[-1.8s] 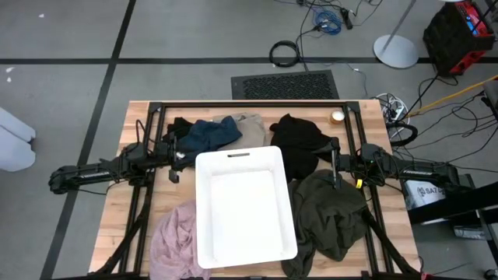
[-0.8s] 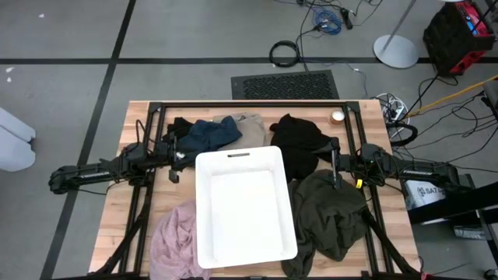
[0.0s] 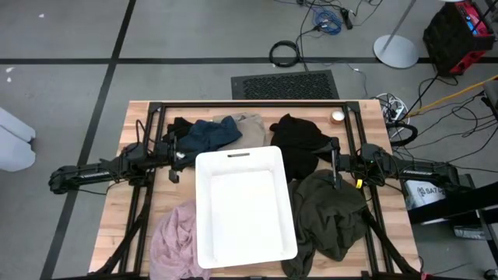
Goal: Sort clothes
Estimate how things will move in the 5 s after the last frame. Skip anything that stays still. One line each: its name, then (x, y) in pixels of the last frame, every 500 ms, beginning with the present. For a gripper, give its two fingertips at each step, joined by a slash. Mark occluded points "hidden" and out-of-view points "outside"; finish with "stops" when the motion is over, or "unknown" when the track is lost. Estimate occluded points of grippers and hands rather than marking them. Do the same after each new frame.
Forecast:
robot's left gripper: (199, 151)/(199, 159) (199, 151)/(199, 159) (199, 151)/(199, 159) (199, 151)/(199, 159) (196, 145)/(196, 154) (178, 118)/(181, 124) (175, 116)/(180, 122) (184, 128)/(189, 134) (188, 134)/(193, 141) (183, 126)/(189, 132) (182, 119)/(189, 122)
robot's right gripper: (311, 176)/(310, 154) (311, 176)/(310, 154) (311, 176)/(310, 154) (316, 170)/(313, 148) (334, 165)/(327, 142) (333, 139)/(332, 121) (306, 132)/(314, 115) (301, 132)/(311, 115) (299, 110)/(311, 97) (287, 112)/(297, 99) (252, 102)/(263, 92)

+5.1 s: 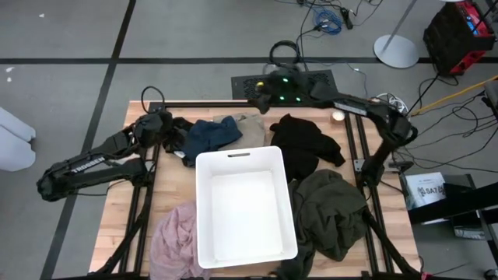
navy blue garment: (207, 138) (207, 138) (207, 138) (209, 138) (223, 128) (242, 119) (251, 156) (258, 177) (243, 213) (244, 198) (247, 198)
robot's right gripper: (247, 103)/(257, 94) (222, 129)/(231, 118) (221, 133)/(232, 121) (225, 128)/(225, 127) (218, 108)/(218, 108) (240, 86)/(240, 86) (249, 139)/(249, 139) (250, 167)/(250, 167) (244, 189)/(244, 189) (246, 190)/(246, 187) (242, 180)/(242, 172)

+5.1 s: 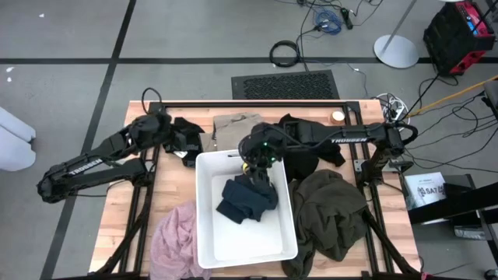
black garment with white tag: (184, 141) (184, 141) (184, 141) (184, 141) (184, 139) (185, 138) (196, 133) (223, 123) (233, 122) (244, 118) (282, 115)
robot's left gripper: (187, 126)/(192, 130) (181, 127)/(186, 133) (173, 133)/(177, 139) (176, 135)/(179, 142) (180, 138)/(183, 144) (180, 136)/(180, 136) (191, 110)/(192, 110) (208, 98)/(208, 98) (224, 103)/(224, 103) (219, 106)/(219, 109) (210, 111)/(211, 115)
robot's right gripper: (242, 177)/(242, 169) (244, 162)/(243, 154) (259, 148)/(259, 139) (272, 126)/(273, 117) (275, 124)/(276, 116) (276, 124)/(277, 116) (252, 115)/(253, 106) (228, 109)/(228, 100) (222, 114)/(223, 101) (227, 105)/(227, 105) (271, 94)/(272, 94)

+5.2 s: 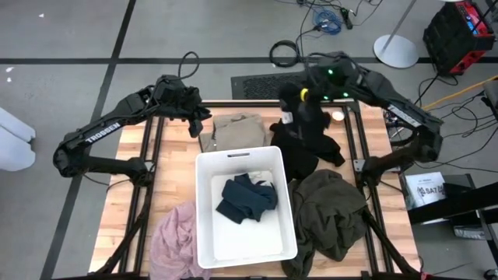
black garment with white tag: (303, 115) (322, 149) stops
robot's left gripper: (210, 112)/(211, 116) (211, 110)/(212, 114) (212, 106)/(214, 110) (213, 113)/(215, 117) (205, 102)/(207, 105) (202, 120)/(204, 124) (201, 130)/(202, 133) (203, 129)/(204, 133) (203, 132)/(204, 135) (204, 131)/(205, 135) (207, 128)/(208, 132)
robot's right gripper: (289, 99)/(289, 98) (310, 131)/(311, 131) (304, 136)/(308, 133) (302, 120)/(310, 112) (297, 109)/(304, 101) stops

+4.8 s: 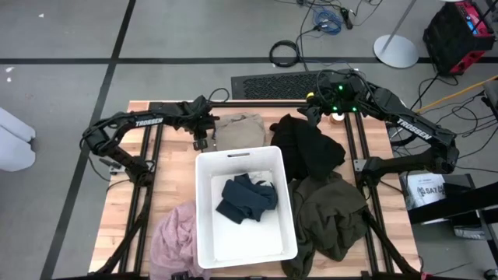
beige garment: (235, 134) (235, 134) (235, 134) (235, 134) (235, 134) (233, 131) (213, 130) (202, 133) (201, 135) (199, 139) (198, 142)
robot's left gripper: (206, 132)/(206, 136) (205, 131)/(205, 131) (200, 128)/(201, 131) (205, 128)/(208, 140) (205, 135)/(207, 143) (204, 130)/(204, 130) (195, 106)/(195, 106) (176, 109)/(176, 110) (177, 121)/(179, 124) (172, 104)/(177, 112) (216, 92)/(219, 98)
robot's right gripper: (298, 110)/(305, 102) (298, 110)/(305, 102) (298, 110)/(305, 102) (298, 112)/(306, 104) (299, 113)/(307, 106) (299, 113)/(307, 106) (297, 109)/(305, 102) (282, 117)/(286, 107) (272, 113)/(279, 105) stops

